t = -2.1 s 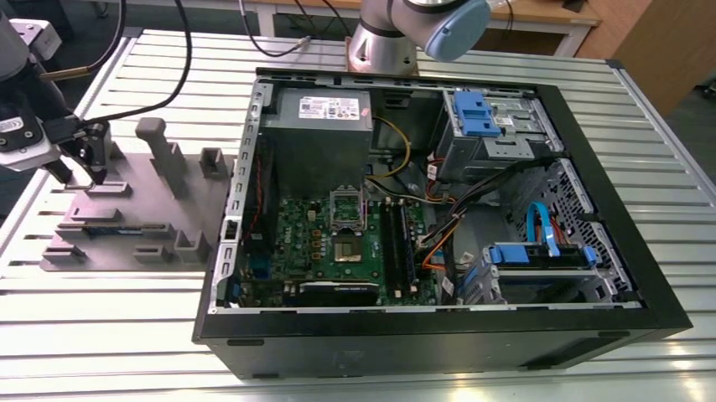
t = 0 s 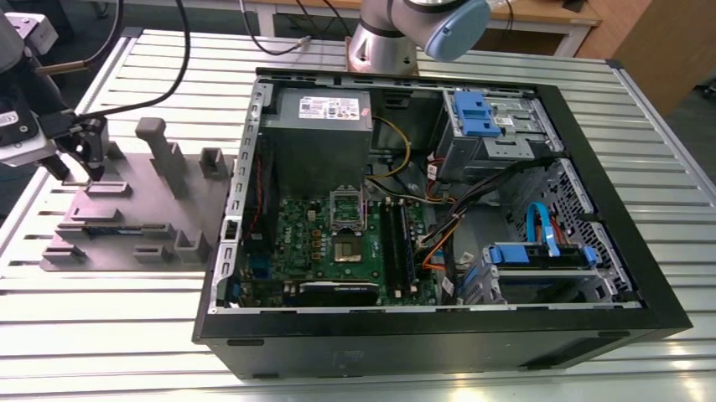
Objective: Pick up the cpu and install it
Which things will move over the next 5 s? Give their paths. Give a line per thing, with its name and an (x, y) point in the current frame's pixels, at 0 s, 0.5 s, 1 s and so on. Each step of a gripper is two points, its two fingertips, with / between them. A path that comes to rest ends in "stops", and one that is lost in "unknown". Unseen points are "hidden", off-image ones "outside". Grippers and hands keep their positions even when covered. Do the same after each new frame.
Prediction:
small square CPU chip: (76, 182) (75, 181) (74, 181) (74, 180) (73, 180) (72, 178) (71, 177) (70, 176) (68, 174) (66, 172) (64, 169)
gripper: (104, 182)/(74, 182) (103, 182)/(73, 182) (102, 181)/(73, 181) (102, 180)/(72, 180) (101, 179)/(71, 179) (100, 178)/(70, 178) (100, 177)/(70, 177) (99, 176)/(69, 176) (97, 174)/(67, 174) (95, 172)/(64, 172) (93, 169)/(62, 169)

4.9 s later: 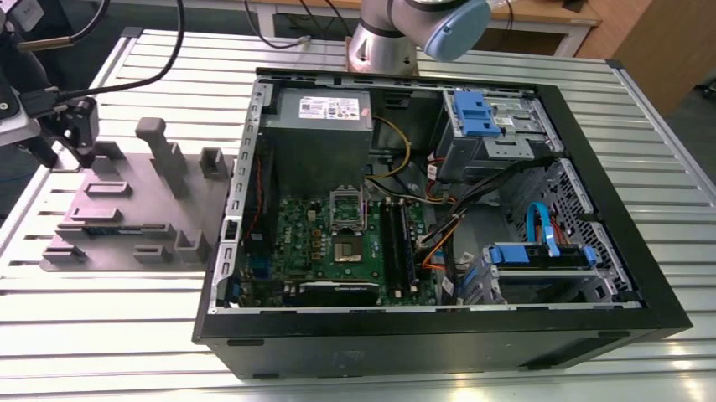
small square CPU chip: (65, 170) (63, 167) (60, 165) (58, 163) (57, 161) (56, 159) (54, 158) stops
gripper: (94, 170)/(63, 170) (91, 167)/(60, 167) (90, 165)/(58, 165) (88, 163)/(57, 163) (87, 161)/(55, 161) (86, 160)/(54, 159) (85, 158)/(53, 158) stops

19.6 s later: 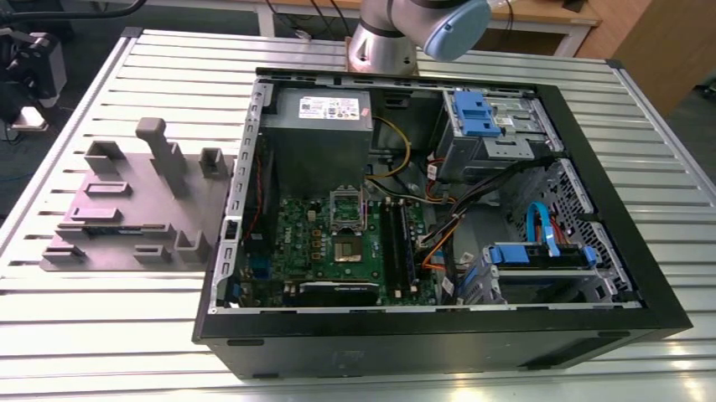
small square CPU chip: (28, 127) (27, 126) (27, 125) (26, 124) (25, 124) (25, 123) (22, 120) (19, 117) (16, 113) (14, 110) (12, 108)
gripper: (61, 129)/(26, 128) (60, 127)/(24, 126) (59, 126)/(23, 125) (59, 125)/(23, 125) (58, 125)/(22, 124) (57, 124)/(22, 123) (56, 122)/(20, 122) (54, 119)/(17, 119) (51, 116)/(14, 115) (48, 112)/(11, 111) (46, 109)/(9, 108)

